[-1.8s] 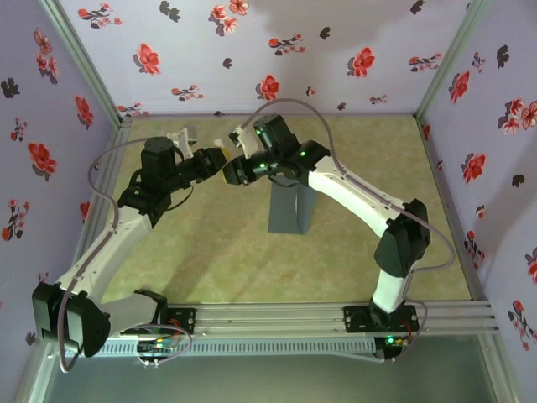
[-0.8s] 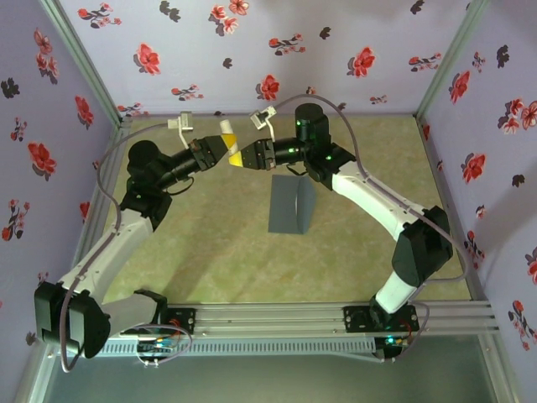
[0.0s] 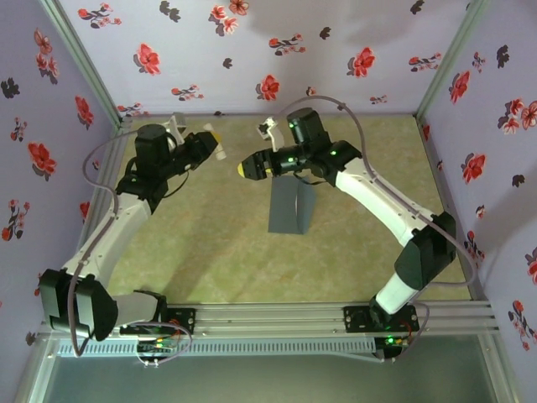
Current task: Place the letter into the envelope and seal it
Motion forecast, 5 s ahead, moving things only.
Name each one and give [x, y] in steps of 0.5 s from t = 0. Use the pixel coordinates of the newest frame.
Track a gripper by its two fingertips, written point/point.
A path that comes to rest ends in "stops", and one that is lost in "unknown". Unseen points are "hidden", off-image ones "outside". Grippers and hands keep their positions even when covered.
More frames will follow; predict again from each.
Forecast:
white glue stick: [215, 142] [220, 146] [224, 147] [230, 148] [237, 142] [242, 140] [243, 148] [242, 159] [240, 165] [234, 151] [233, 143]
robot's left gripper: [216, 141]/[218, 138] [222, 150]/[225, 148] [226, 151]/[229, 149] [231, 154]/[234, 152] [243, 145]/[245, 144] [247, 139]/[247, 138] [246, 148]/[248, 148] [242, 157]/[245, 159] [241, 162]/[245, 164] [234, 148]/[237, 148] [234, 139]/[236, 138]
robot's right gripper: [240, 171]/[252, 167] [223, 175]/[237, 170] [224, 171]/[232, 168] [229, 173]/[233, 171] [235, 166]/[238, 166] [238, 159]/[240, 159] [250, 168]/[254, 167] [270, 162]/[277, 164] [271, 159]/[280, 162] [269, 157]/[277, 162] [245, 160]/[252, 165]

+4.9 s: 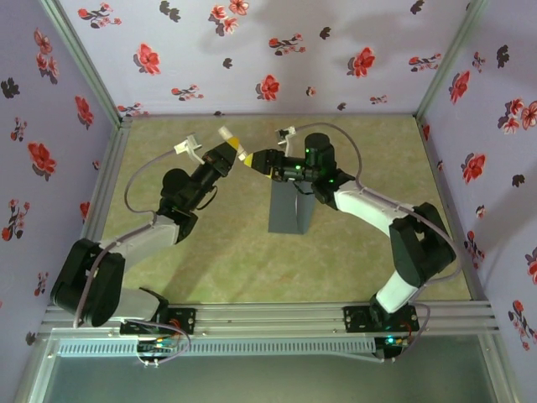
white glue stick: [233, 144] [233, 142] [233, 141] [234, 139] [235, 137] [236, 134] [236, 134] [235, 134] [238, 136] [260, 142] [284, 153]
robot's left gripper: [235, 140]/[236, 140] [235, 138]/[236, 137] [236, 138]/[237, 137] [235, 135]/[236, 133] [238, 134]/[238, 132] [238, 132]/[238, 130] [238, 132]/[239, 130] [238, 132]/[238, 130] [238, 133]/[239, 131] [234, 135]/[241, 129] [227, 132]/[251, 127]
robot's right gripper: [247, 161]/[254, 165] [243, 149]/[249, 154] [242, 143]/[245, 147] [242, 141]/[245, 145] [241, 143]/[244, 147] [241, 143]/[244, 147] [241, 144]/[244, 147] [242, 145]/[243, 147] [242, 146]/[243, 148] [263, 148]/[266, 150] [287, 158]/[292, 159]

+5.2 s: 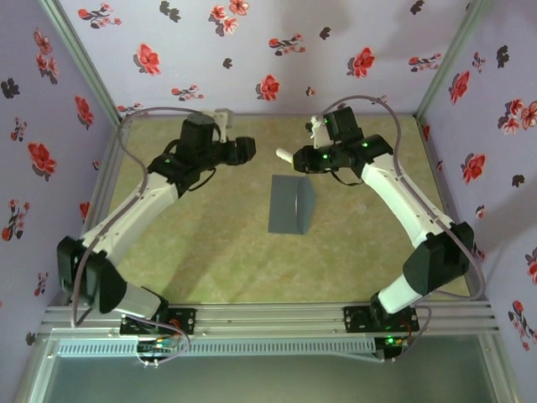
white glue stick: [292, 159] [303, 183] [305, 199] [302, 203] [302, 206] [302, 206] [302, 200] [302, 196] [306, 200] [307, 205] [305, 208]
robot's left gripper: [234, 143]/[253, 143] [258, 185]/[259, 185] [271, 194]/[272, 194] [273, 200]/[274, 200] [274, 202]/[274, 202] [275, 202]/[276, 201] stops
robot's right gripper: [295, 164]/[301, 164] [305, 187]/[311, 186] [302, 202]/[308, 201] [300, 206]/[305, 205] [300, 209]/[305, 208] [299, 209]/[305, 207] [298, 203]/[303, 201] [299, 196]/[305, 194] [306, 198]/[312, 197] [304, 211]/[310, 210] [302, 212]/[308, 211]

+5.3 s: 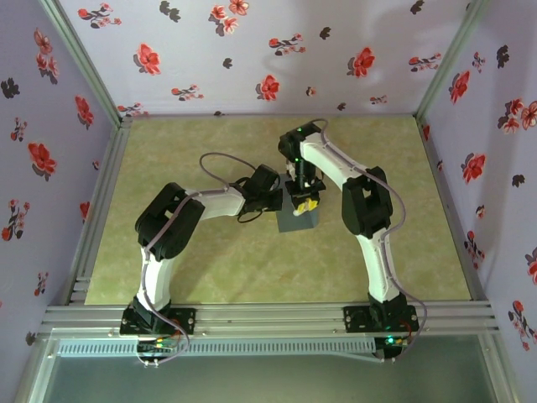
white glue stick: [305, 207] [303, 200] [301, 193] [302, 195] [302, 196] [303, 198] [305, 203] [308, 205] [311, 207] [311, 216] [313, 213]
dark grey envelope: [296, 202] [296, 200] [296, 198] [295, 199] [293, 199] [291, 200] [292, 200] [297, 199] [302, 202] [305, 206] [306, 207]
robot's left gripper: [279, 202]/[279, 202] [280, 203]/[280, 203] [282, 203]/[282, 203] [274, 206]/[275, 206] [255, 184]/[255, 184] [259, 186]/[260, 186] [265, 184]/[265, 184] [274, 177]/[274, 177] [281, 180]/[281, 180] [285, 183]/[285, 183] [287, 185]/[287, 185]
robot's right gripper: [302, 211]/[308, 209] [299, 202]/[305, 201] [297, 196]/[303, 195] [300, 189]/[306, 189] [300, 191]/[306, 190] [302, 206]/[307, 206] [303, 211]/[309, 211] [306, 210]/[312, 210] [309, 213]/[315, 212] [309, 221]/[315, 220] [312, 224]/[318, 223]

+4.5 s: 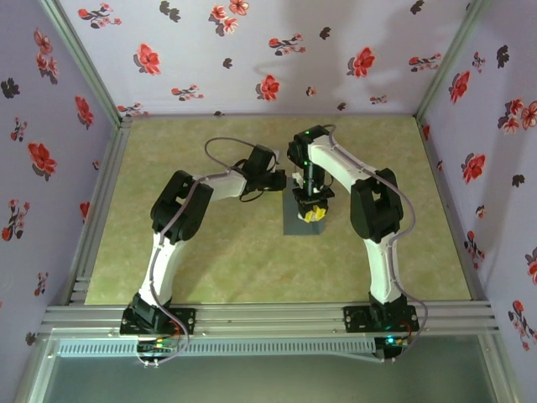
white glue stick: [311, 216] [313, 213] [314, 210] [313, 206] [311, 204] [312, 210] [315, 221] [314, 226] [312, 218] [311, 210] [314, 215]
robot's right gripper: [309, 221]/[315, 220] [312, 224]/[318, 223] [313, 217]/[319, 216] [311, 212]/[316, 211] [307, 208]/[313, 208] [308, 218]/[314, 218] [312, 227]/[318, 226] [312, 233]/[318, 232] [310, 223]/[316, 222] [307, 215]/[313, 215] [309, 221]/[315, 220]

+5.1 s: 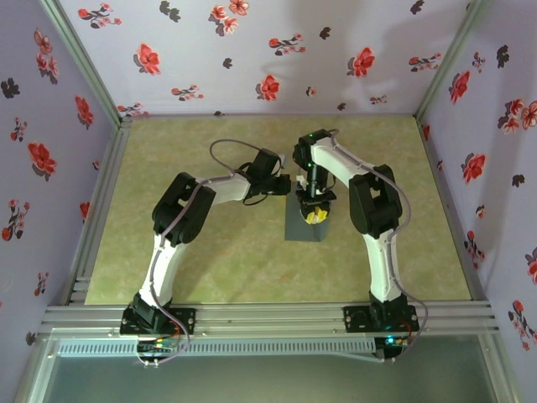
white glue stick: [315, 217] [316, 226] [316, 215] [315, 204] [312, 183] [287, 172] [274, 172] [272, 173] stops
robot's left gripper: [289, 187]/[289, 187] [289, 187]/[289, 187] [289, 187]/[289, 187] [289, 187]/[289, 187] [269, 172]/[291, 171] [260, 173]/[275, 163] [267, 172]/[276, 163] [272, 169]/[276, 166] [275, 168]/[276, 166] [277, 168]/[280, 164] [280, 168]/[283, 164]
robot's right gripper: [310, 223]/[316, 222] [313, 232]/[319, 231] [314, 223]/[320, 222] [312, 210]/[317, 210] [310, 191]/[316, 191] [288, 186]/[293, 187] [272, 185]/[277, 184] stops

